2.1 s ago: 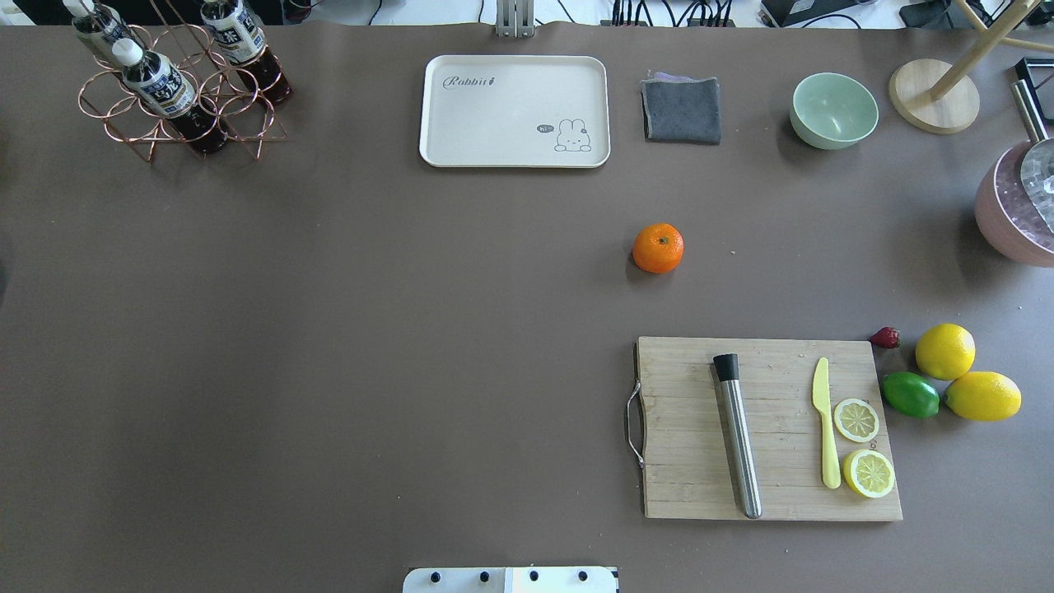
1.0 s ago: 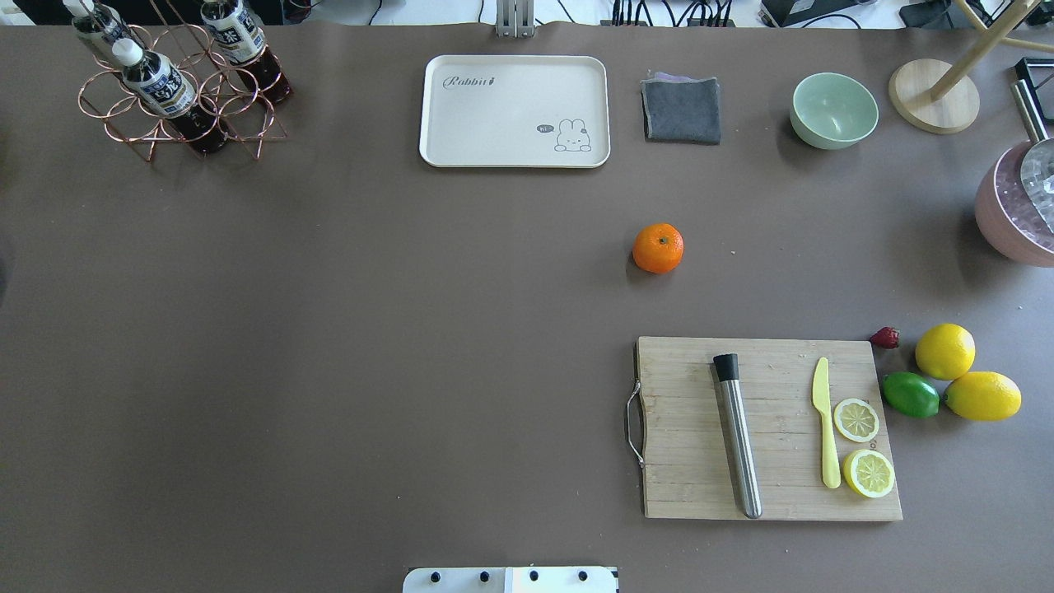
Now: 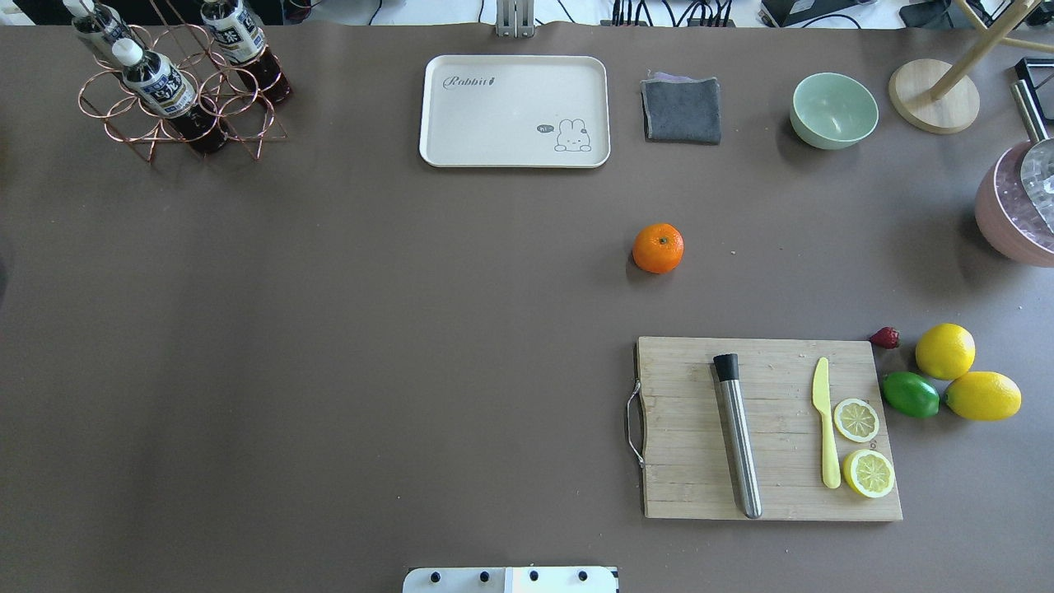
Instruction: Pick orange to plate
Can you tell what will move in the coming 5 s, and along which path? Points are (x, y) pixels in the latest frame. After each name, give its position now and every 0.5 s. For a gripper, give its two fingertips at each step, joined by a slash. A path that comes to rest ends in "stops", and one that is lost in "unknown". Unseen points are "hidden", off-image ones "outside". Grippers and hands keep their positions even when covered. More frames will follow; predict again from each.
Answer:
robot's right gripper: outside outside outside outside (1051, 163)/outside (1046, 160)/outside (1040, 159)/outside (1037, 152)/outside (1030, 138)/outside stops

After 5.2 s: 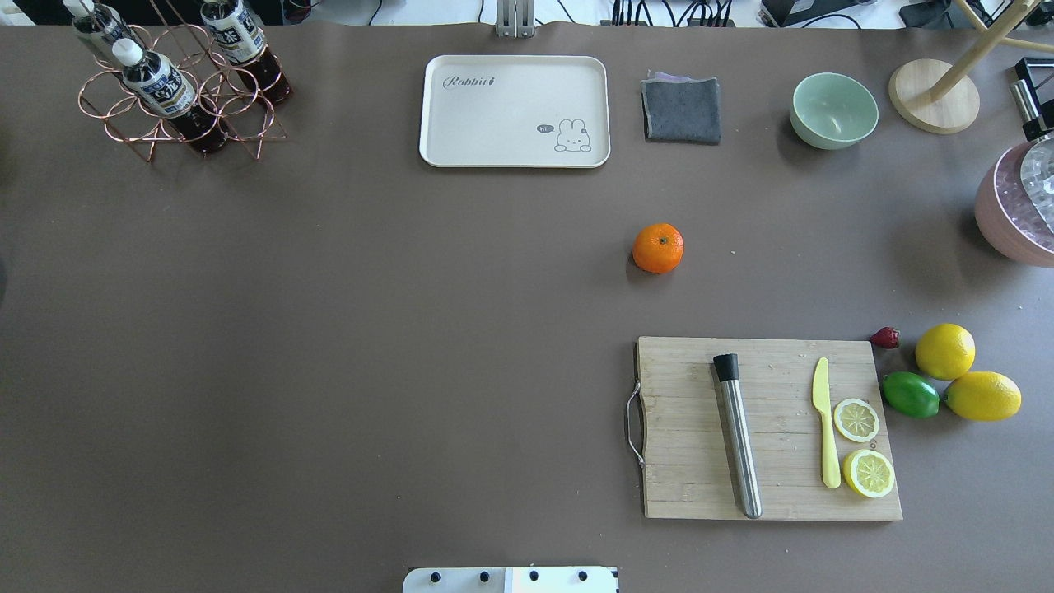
blue plate: hidden hidden hidden (0, 189) (160, 216) (324, 244) (487, 272) (516, 314) (505, 312) stops
robot's left gripper: outside outside outside outside (58, 194)/(60, 193) (300, 221)/(302, 220) (414, 284)/(417, 283) (445, 332)/(448, 331) (426, 317)/(434, 315) (373, 260)/(418, 245) (283, 190)/(338, 175)
robot's right gripper: (1029, 134)/outside (1030, 134)/outside (1033, 134)/outside (1030, 136)/outside (1017, 145)/outside (1021, 156)/outside (998, 142)/outside (844, 140)/(910, 152) (743, 172)/(807, 188) (694, 210)/(758, 224) (643, 224)/(703, 235)

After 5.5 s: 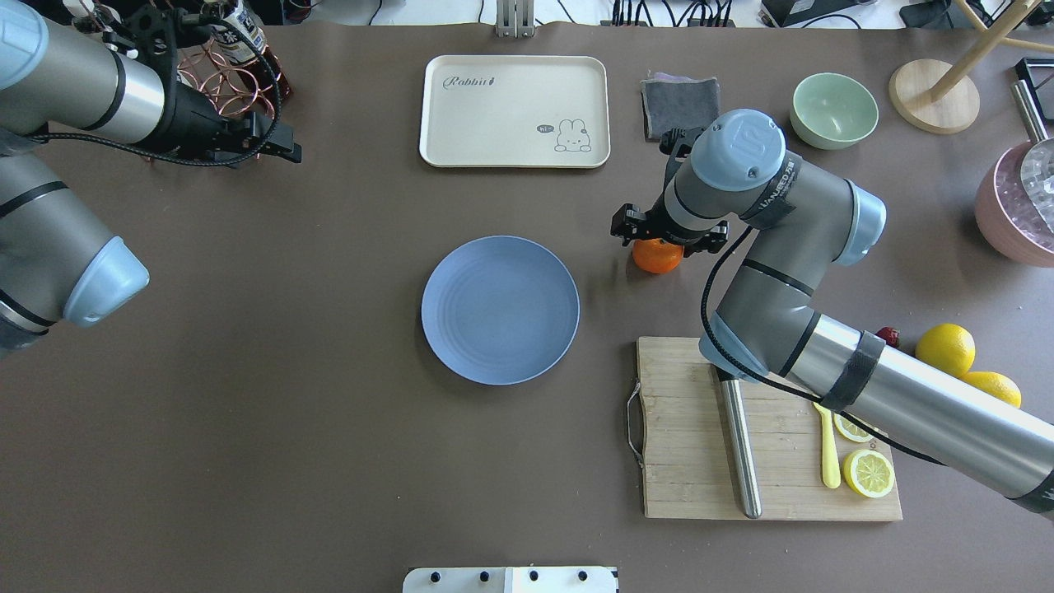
orange: (657, 249) (647, 247) (598, 249) (540, 287) (499, 311) (492, 305) stops
robot's left gripper: (245, 162)/(301, 156) (239, 156)/(295, 150) (219, 141)/(275, 134) (133, 92)/(187, 85) (71, 64)/(125, 55) (52, 67)/(106, 60) (45, 63)/(99, 55) outside outside outside outside
robot's right gripper: (627, 239)/(683, 249) (632, 246)/(676, 254) (593, 226)/(641, 235) (510, 292)/(560, 299) (468, 322)/(518, 326) (469, 308)/(518, 311) (482, 289)/(544, 294) (621, 246)/(689, 246) (797, 207)/(867, 198) (1039, 183)/outside outside

